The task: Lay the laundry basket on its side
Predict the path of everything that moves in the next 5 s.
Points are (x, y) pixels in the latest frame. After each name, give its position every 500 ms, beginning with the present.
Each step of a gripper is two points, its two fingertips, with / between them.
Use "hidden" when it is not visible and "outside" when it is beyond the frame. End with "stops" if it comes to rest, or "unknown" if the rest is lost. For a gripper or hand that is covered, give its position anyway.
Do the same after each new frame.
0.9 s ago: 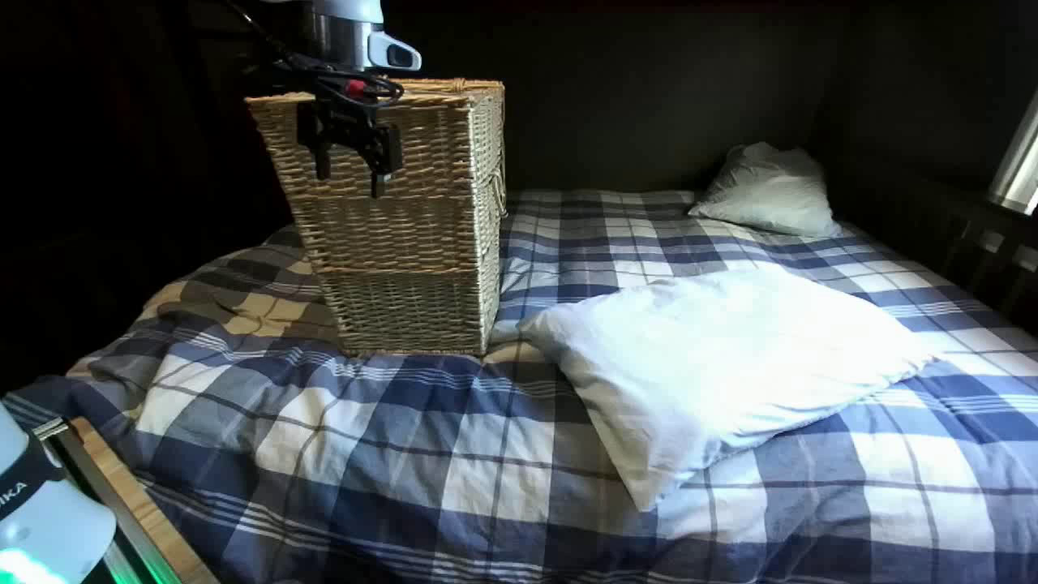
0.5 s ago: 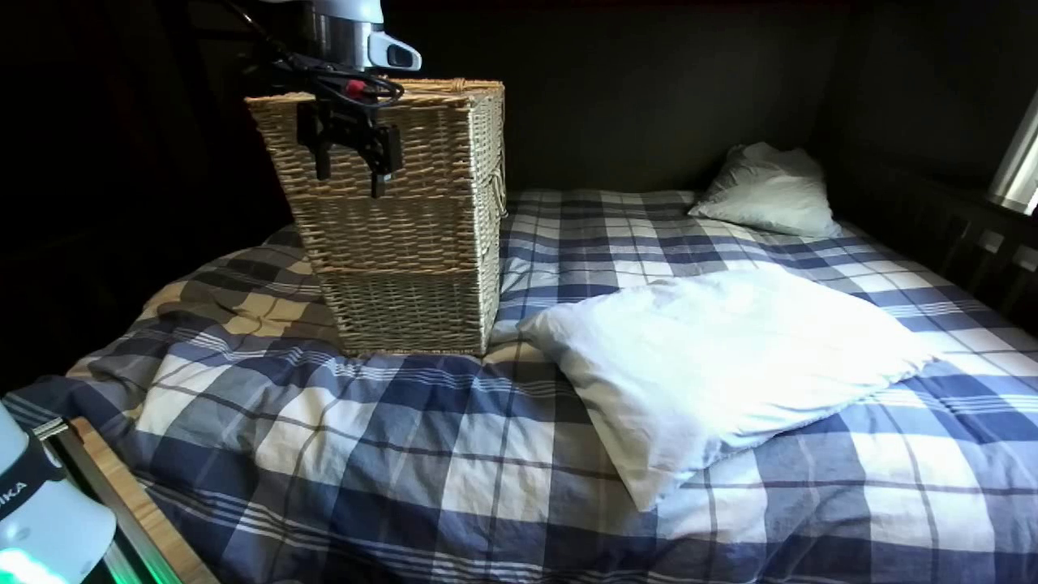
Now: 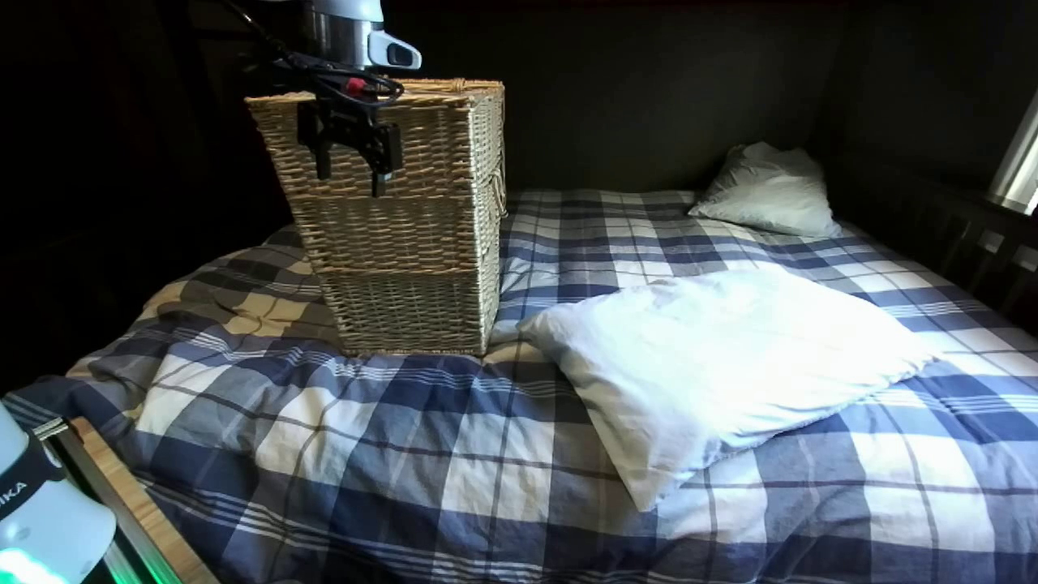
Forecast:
gripper: (377, 197)/(327, 181) (385, 164)/(339, 155) (384, 114)/(356, 103) (407, 100)/(394, 86) (408, 101)/(395, 86) (434, 90)/(417, 78) (477, 67)/(434, 61) (482, 66)/(436, 59) (491, 62)/(440, 62) (498, 65)/(447, 66) (504, 70)/(452, 73)

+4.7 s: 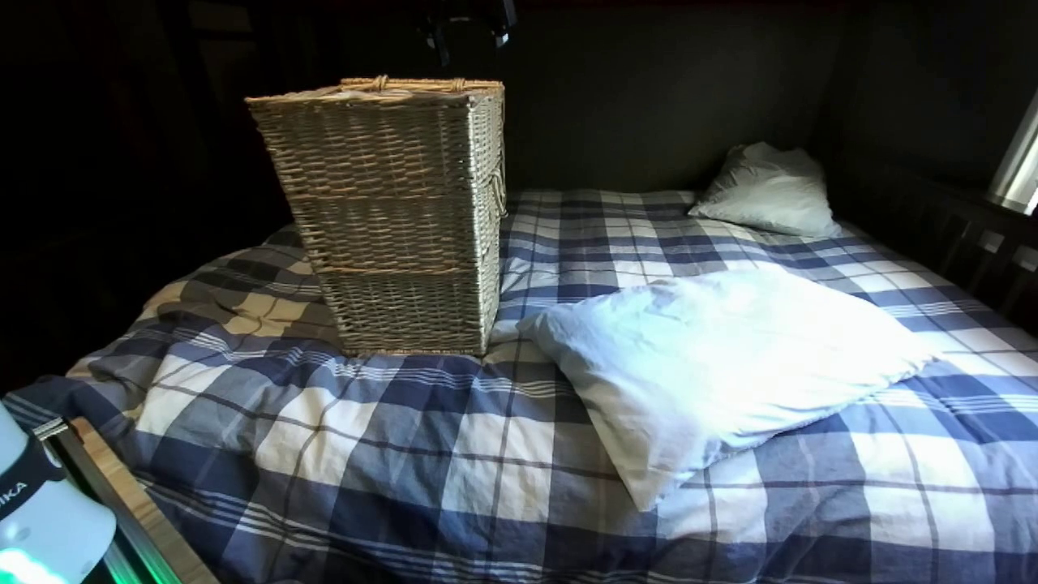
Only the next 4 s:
wicker laundry basket: (394, 209) (393, 209) (392, 209) (390, 209) (372, 204) (342, 196) (310, 196) (270, 215) (229, 234)
gripper: (499, 65)/(447, 66) (505, 76)/(453, 79) (494, 104)/(456, 104) (480, 110)/(444, 109) (441, 95)/(406, 92) (374, 81)/(332, 70) (320, 82)/(270, 59) (295, 62)/(240, 28) (360, 72)/(308, 49)

